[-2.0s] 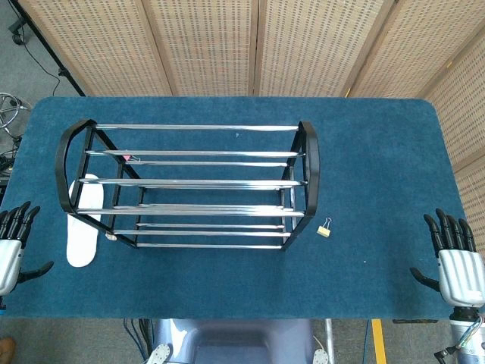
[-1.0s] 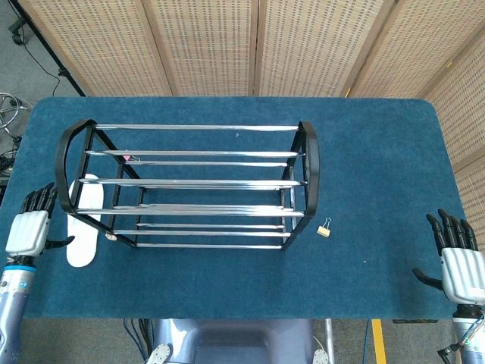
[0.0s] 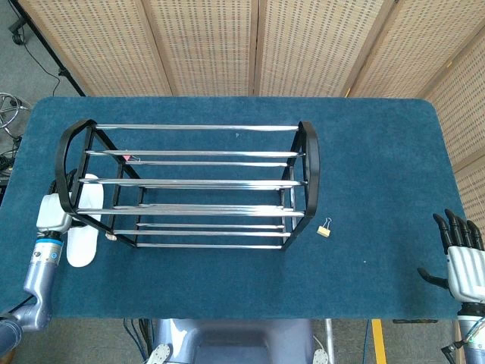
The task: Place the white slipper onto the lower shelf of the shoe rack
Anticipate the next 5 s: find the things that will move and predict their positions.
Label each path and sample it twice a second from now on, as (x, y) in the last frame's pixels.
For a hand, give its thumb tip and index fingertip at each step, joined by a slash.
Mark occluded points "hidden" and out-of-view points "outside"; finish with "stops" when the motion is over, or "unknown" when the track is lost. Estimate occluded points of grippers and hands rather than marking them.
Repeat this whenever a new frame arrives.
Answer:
white slipper: (84, 221) (84, 221) (90, 219) (93, 249) (104, 280) (129, 297) (146, 295) (165, 279) (172, 266) (171, 254) (172, 244)
left robot hand: (89, 224)/(77, 170) (88, 221)/(88, 199) (88, 220)/(88, 201) (90, 247)/(92, 231) (100, 273)/(107, 257) (125, 290)/(132, 277) (148, 298)/(155, 288) (170, 287)/(178, 277) (181, 269)/(192, 259) (182, 250)/(193, 240) (180, 233)/(191, 221)

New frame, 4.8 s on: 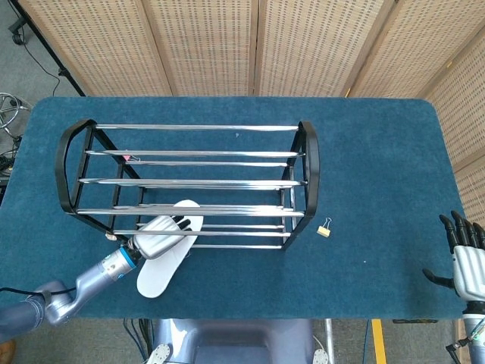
white slipper: (171, 248) (172, 237) (174, 231) (176, 227) (177, 224) (176, 223) (176, 223) (177, 228) stops
left robot hand: (180, 239)/(192, 228) (179, 223)/(190, 211) (180, 216)/(191, 202) (183, 216)/(194, 202) (183, 213)/(191, 199) (183, 212)/(192, 198) (183, 219)/(196, 203) (191, 227)/(205, 210) (194, 229)/(209, 213) (197, 241)/(214, 225) (200, 258)/(220, 246)

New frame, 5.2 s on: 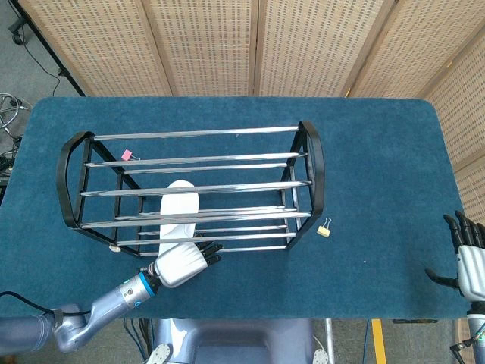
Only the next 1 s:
left robot hand: (200, 268)/(221, 258) (177, 291)/(192, 284) (120, 303)/(133, 294)
right robot hand: (425, 270)/(444, 215) (424, 271)/(443, 216) (418, 272)/(434, 218)

